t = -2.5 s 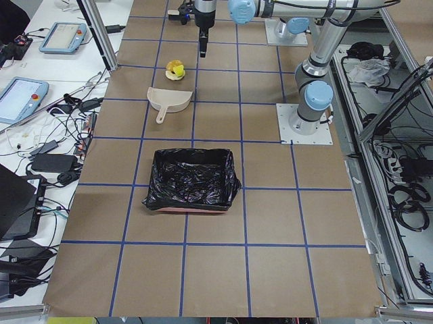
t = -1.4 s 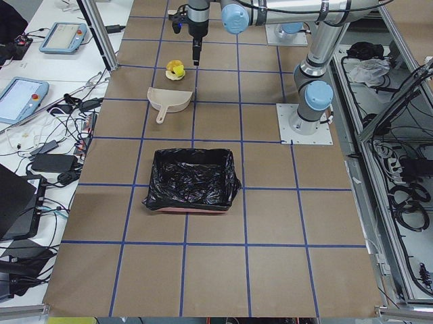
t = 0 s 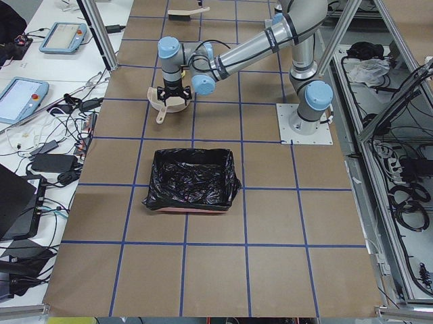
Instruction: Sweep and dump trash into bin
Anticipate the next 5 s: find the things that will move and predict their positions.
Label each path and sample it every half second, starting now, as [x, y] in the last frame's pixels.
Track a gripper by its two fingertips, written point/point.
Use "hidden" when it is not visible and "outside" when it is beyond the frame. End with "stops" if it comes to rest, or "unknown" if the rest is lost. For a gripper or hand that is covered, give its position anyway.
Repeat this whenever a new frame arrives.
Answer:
hand brush with black bristles: [185, 14] [185, 14] [185, 14] [185, 14] [184, 14] [183, 14] [182, 15] [182, 21] [182, 32] [183, 44] [185, 57]
robot's left gripper: [166, 106]/[185, 105] [156, 106]/[174, 109] [155, 110]/[173, 112] [154, 114]/[172, 116] [157, 116]/[168, 117] stops
robot's right gripper: [200, 8]/[203, 1] [200, 14]/[202, 7] [199, 17]/[201, 11] [199, 18]/[200, 13] [199, 16]/[200, 14] [198, 16]/[198, 14] [197, 17]/[197, 14] [198, 25]/[199, 23] [200, 39]/[201, 37] [201, 55]/[202, 52] [204, 63]/[205, 61]

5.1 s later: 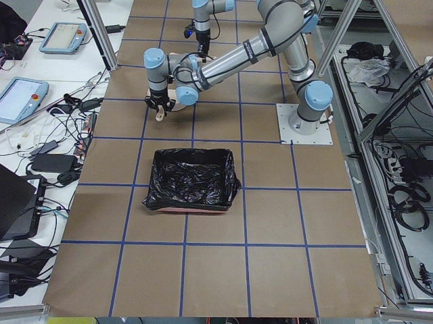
robot's right gripper: [204, 64]/[205, 61] [204, 71]/[206, 68] [202, 75]/[203, 73] [204, 82]/[206, 80] [204, 84]/[206, 83] [206, 86]/[208, 85] [209, 80]/[211, 78] [202, 67]/[203, 64] [191, 66]/[192, 63] [190, 71]/[190, 68] [191, 74]/[192, 72]

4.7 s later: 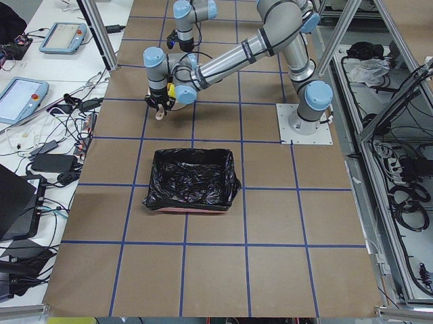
beige dustpan: [168, 99] [168, 99] [168, 99] [168, 99] [168, 99] [167, 95] [167, 92] [167, 91] [175, 107] [183, 123] [194, 144]
hand brush with black bristles: hidden hidden hidden hidden hidden hidden hidden [168, 25] [174, 18] [181, 10] [183, 9]
yellow sponge block: [173, 90] [173, 90] [173, 92] [172, 92] [172, 92] [173, 90] [173, 89] [175, 89] [185, 106] [194, 123] [202, 140]
robot's left gripper: [159, 114]/[166, 114] [159, 114]/[165, 114] [159, 114]/[166, 115] [159, 114]/[166, 114] [159, 114]/[166, 114] [160, 114]/[166, 115] [159, 112]/[166, 113] [162, 110]/[169, 110] [176, 119]/[184, 118] [186, 151]/[195, 150] [190, 182]/[199, 180]
robot's right gripper: [190, 72]/[191, 69] [191, 75]/[192, 73] [192, 80]/[193, 77] [193, 83]/[194, 80] [195, 84]/[196, 82] [192, 74]/[193, 71] [187, 50]/[188, 47] [185, 24]/[186, 22] [189, 11]/[190, 9] [196, 10]/[197, 8] [199, 12]/[199, 10]

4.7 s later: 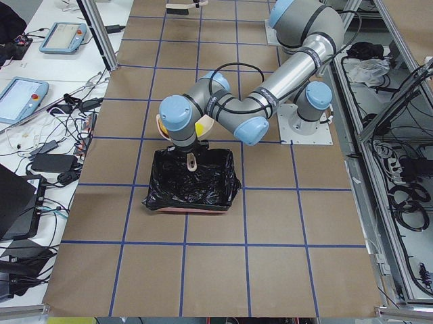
beige dustpan: [185, 129] [198, 151] [210, 173] [222, 195] [217, 191] [209, 176] [197, 137] [184, 104] [175, 96] [170, 98] [169, 99]
yellow sponge block: [198, 129] [205, 145] [212, 162] [219, 179] hidden hidden hidden [219, 190] stops
orange oval bread roll: [168, 126] hidden hidden hidden hidden [208, 168] stops
robot's left gripper: [187, 162]/[196, 160] [193, 190]/[202, 188] [198, 210]/[208, 209] [198, 213]/[208, 213] [187, 202]/[197, 202] [175, 188]/[185, 190] [168, 146]/[178, 148] [165, 121]/[173, 123] [162, 114]/[169, 116] [161, 114]/[168, 115] [159, 114]/[165, 115]
robot's right gripper: [198, 10]/[198, 8] [199, 13]/[199, 11] [199, 14]/[200, 12] [200, 14]/[200, 12] [198, 13]/[199, 8] [194, 2]/outside outside outside stops

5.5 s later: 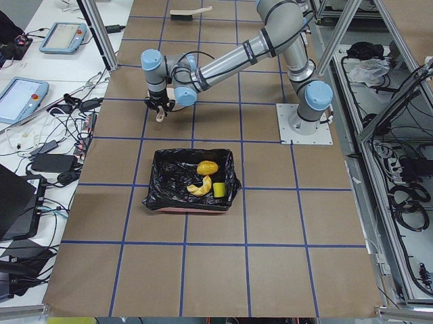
robot's left gripper: [160, 115]/[166, 116] [160, 116]/[166, 117] [160, 117]/[167, 118] [161, 117]/[167, 118] [161, 116]/[167, 117] [156, 113]/[170, 114] [158, 108]/[173, 108] [171, 94]/[186, 88] [194, 72]/[206, 59] [197, 51]/[203, 37] [209, 53]/[208, 40]

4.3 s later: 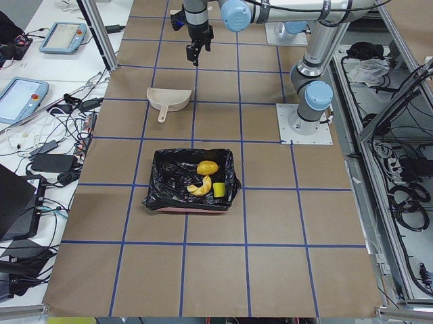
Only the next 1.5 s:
robot's left gripper: [197, 59]/[207, 45] [202, 51]/[204, 38] [210, 52]/[207, 39] [206, 53]/[203, 40]

